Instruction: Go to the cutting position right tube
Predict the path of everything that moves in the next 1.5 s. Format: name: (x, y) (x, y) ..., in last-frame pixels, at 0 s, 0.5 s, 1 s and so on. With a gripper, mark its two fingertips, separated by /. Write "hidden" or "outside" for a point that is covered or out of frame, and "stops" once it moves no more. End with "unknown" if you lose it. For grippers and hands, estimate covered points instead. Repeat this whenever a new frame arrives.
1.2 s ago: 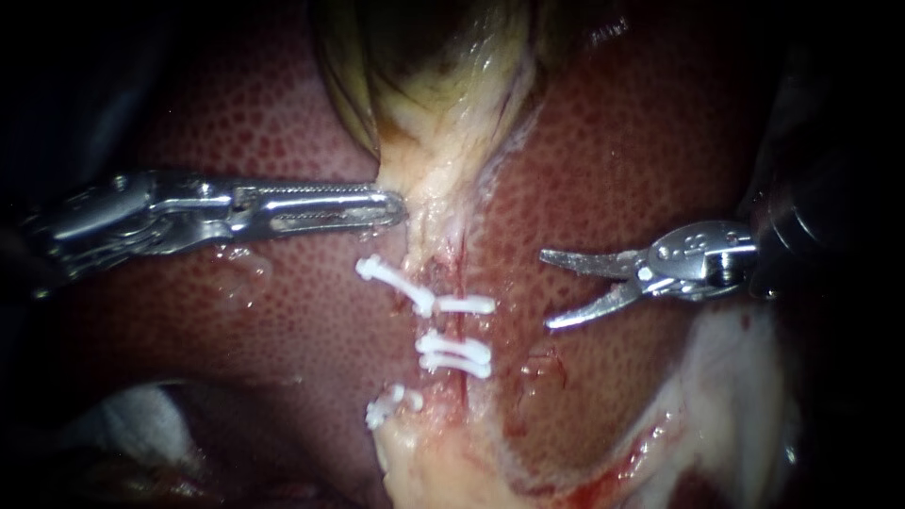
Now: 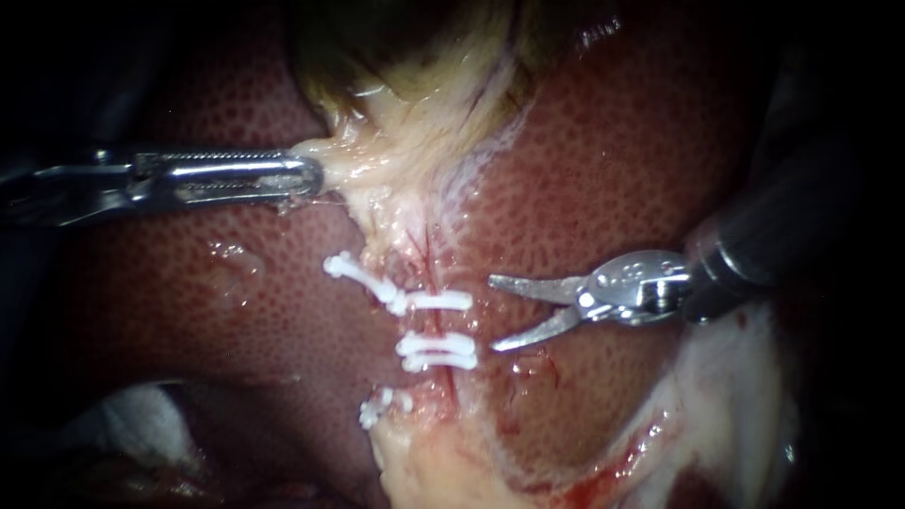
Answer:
right gripper: (488, 280)/(492, 346) (446, 290)/(448, 353) (415, 302)/(413, 361) (402, 317)/(399, 373)

